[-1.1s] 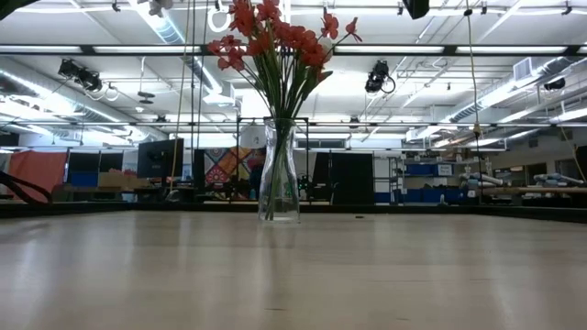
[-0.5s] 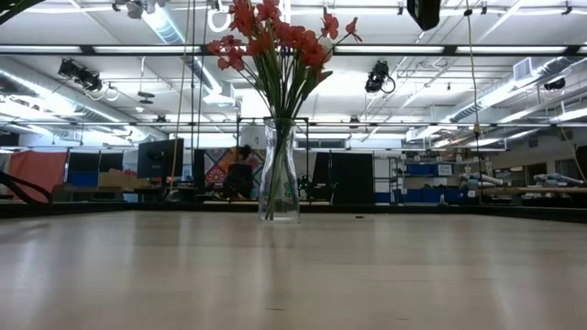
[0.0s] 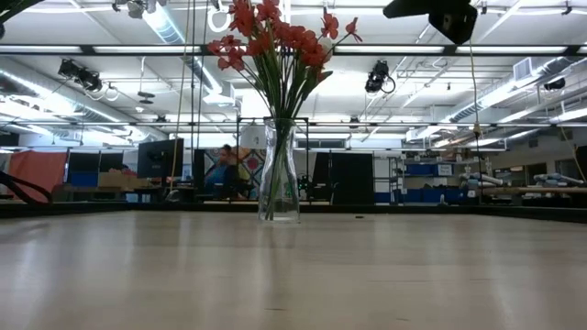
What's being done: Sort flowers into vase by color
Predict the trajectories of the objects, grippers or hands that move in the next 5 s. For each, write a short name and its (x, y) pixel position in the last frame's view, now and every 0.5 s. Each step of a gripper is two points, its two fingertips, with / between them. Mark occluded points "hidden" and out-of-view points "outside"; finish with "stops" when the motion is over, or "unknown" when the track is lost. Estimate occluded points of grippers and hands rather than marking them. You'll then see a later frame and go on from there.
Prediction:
robot's left gripper: outside outside outside outside outside (124, 22)/(124, 22) (130, 55)/(130, 55) (126, 65)/(126, 65) (136, 70)/(136, 70) (137, 74)/(135, 72) (138, 75)/(135, 72)
robot's right gripper: outside/(381, 15) outside outside outside outside outside (463, 27)/(463, 27) (471, 73)/(471, 73) (467, 82)/(467, 82) (464, 83)/(461, 87) (464, 82)/(461, 87)

